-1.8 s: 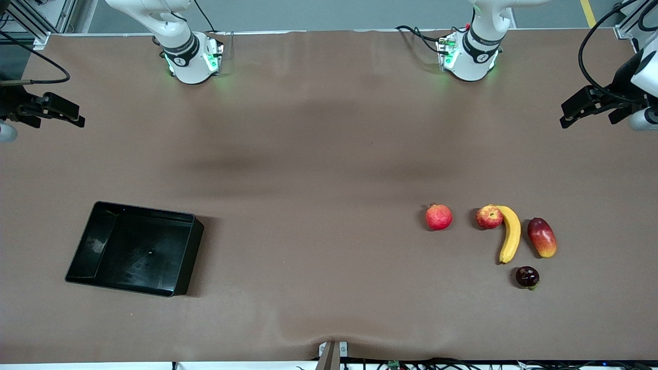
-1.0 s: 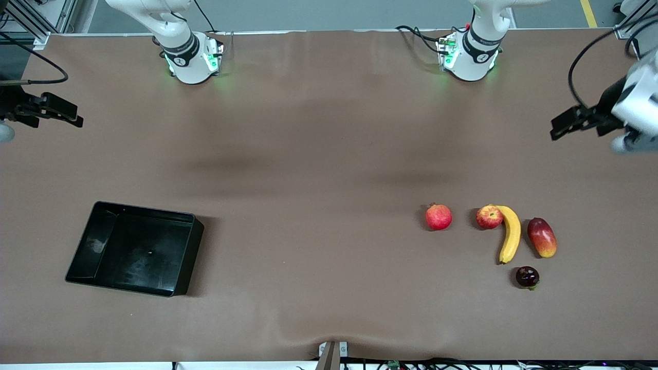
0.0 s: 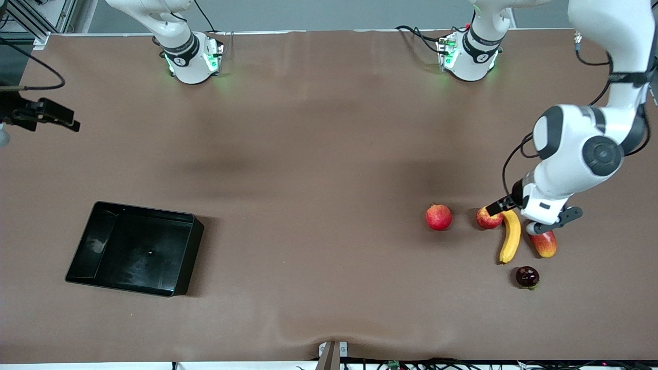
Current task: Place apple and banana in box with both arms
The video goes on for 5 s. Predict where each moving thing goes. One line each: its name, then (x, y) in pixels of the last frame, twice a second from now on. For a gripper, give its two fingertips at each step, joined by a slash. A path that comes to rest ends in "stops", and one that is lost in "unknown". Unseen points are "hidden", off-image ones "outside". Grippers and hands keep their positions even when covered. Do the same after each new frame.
black box: (135, 249) (135, 249) (135, 249) (135, 249) (135, 249) (135, 249) (135, 249) (136, 248) (172, 246) (223, 242) (272, 226)
red-yellow apple: (489, 217) (489, 217) (489, 217) (492, 220) (499, 224) (508, 217) (511, 214) (510, 213) (504, 211) (498, 210) (494, 209)
robot's left gripper: (490, 213)/(516, 201) (479, 221)/(503, 210) (478, 221)/(502, 210) (479, 221)/(497, 213) (490, 229)/(510, 220) (498, 217)/(522, 209) (495, 213)/(520, 205) (495, 212)/(520, 205) (490, 211)/(515, 203) (482, 210)/(507, 202) (481, 210)/(506, 202)
robot's right gripper: (37, 127)/(77, 128) (22, 152)/(58, 157) (38, 183)/(70, 188) (64, 205)/(93, 208) (74, 213)/(102, 215) (91, 216)/(116, 218) (102, 219)/(108, 220) (101, 220)/(102, 220) (121, 212)/(121, 212) (187, 202)/(188, 202) (232, 193)/(233, 193)

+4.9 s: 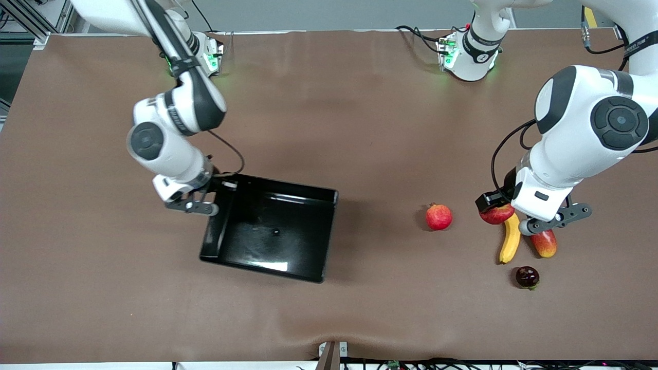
black box: (269, 227) (291, 218) (313, 209) (332, 201) stops
red-yellow apple: (498, 210) (467, 204) (436, 198) (404, 193) hidden hidden hidden hidden hidden (354, 192) (354, 192)
robot's left gripper: (482, 210)/(506, 202) (471, 208)/(496, 199) (445, 203)/(468, 193) (391, 195)/(412, 183) (356, 194)/(375, 184) (346, 199)/(365, 190) (342, 196)/(360, 188) (340, 196)/(362, 186) (344, 209)/(371, 197) (441, 220)/(473, 211) (485, 221)/(515, 212)
robot's right gripper: (228, 193)/(228, 193) (266, 182)/(267, 182) (290, 175)/(291, 175) (283, 178)/(298, 179) (259, 189)/(286, 193) (180, 197)/(210, 197) (122, 182)/(154, 182) (88, 159)/(121, 161) (45, 142)/(82, 145) (28, 132)/(66, 135) (34, 129)/(73, 132)

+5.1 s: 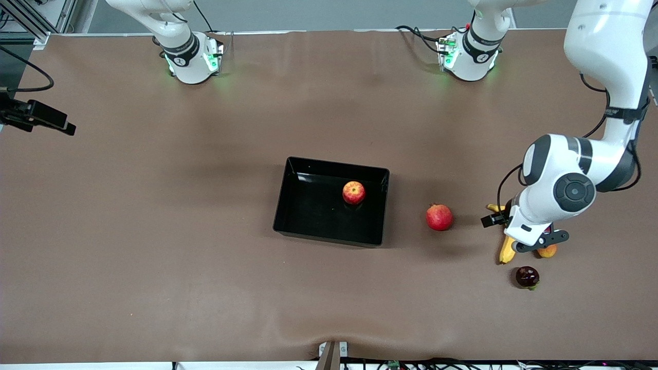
yellow banana: (509, 233) (509, 233) (506, 233) (509, 233) (467, 219) (390, 203) (344, 198) (325, 195) (317, 194) stops
robot's left gripper: (488, 222)/(517, 214) (497, 226)/(523, 218) (500, 225)/(513, 221) (503, 224)/(515, 221) (474, 209)/(488, 206) (381, 190)/(395, 187) (334, 185)/(347, 183) (321, 183)/(333, 182) (312, 183)/(324, 182) (313, 185)/(324, 183) (312, 198)/(340, 194)
robot's right gripper: (34, 128)/(73, 131) (46, 132)/(83, 136) (48, 132)/(85, 135) stops

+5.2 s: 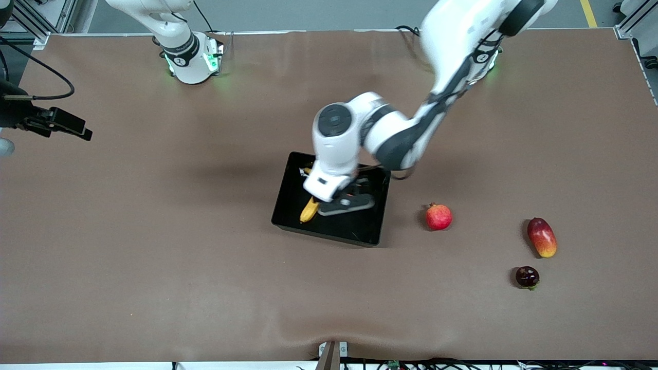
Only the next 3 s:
robot's left gripper: (326, 205)/(357, 199) (422, 219)/(461, 212) (496, 202)/(538, 196) (542, 164)/(590, 158) (549, 137)/(596, 131) (549, 126)/(596, 121) (544, 122)/(587, 120)

